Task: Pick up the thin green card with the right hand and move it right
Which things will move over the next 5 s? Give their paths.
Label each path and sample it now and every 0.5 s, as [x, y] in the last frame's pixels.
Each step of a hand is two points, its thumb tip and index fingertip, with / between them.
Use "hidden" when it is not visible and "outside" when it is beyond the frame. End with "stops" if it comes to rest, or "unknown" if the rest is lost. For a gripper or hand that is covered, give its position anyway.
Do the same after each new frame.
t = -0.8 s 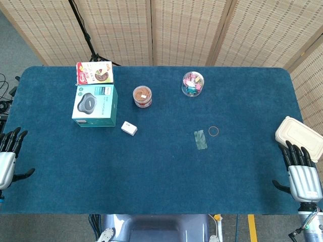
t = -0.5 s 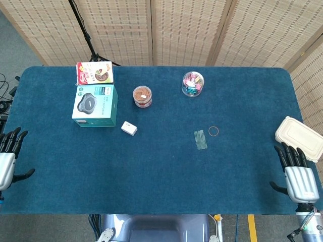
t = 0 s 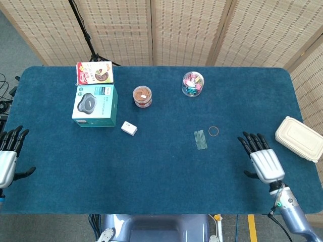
right robot hand: [245, 172]/[239, 138] [219, 160]/[205, 129] [206, 154]/[190, 127] [203, 151]/[188, 124] [203, 151]/[188, 124] [203, 148]/[189, 121] [203, 145]/[190, 117] [202, 144]/[190, 121] [199, 144]/[192, 133] [198, 141]/[192, 134] [198, 140]/[194, 135]

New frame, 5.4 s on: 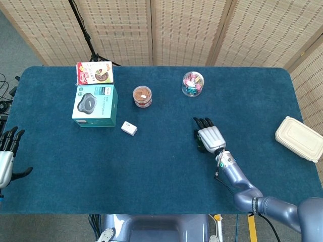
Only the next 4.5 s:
thin green card: [200, 140] [200, 140] [200, 140] [200, 139] [200, 139] [200, 137] [200, 132] [200, 120] [218, 131] [247, 154]
right robot hand: [198, 139]/[195, 136] [197, 138]/[196, 136] [197, 138]/[197, 136] [198, 138]/[197, 136] [198, 138]/[198, 136] [199, 135]/[199, 133] [202, 129]/[202, 126] [206, 115]/[206, 112] [222, 123]/[221, 95] [252, 145]/[252, 111]

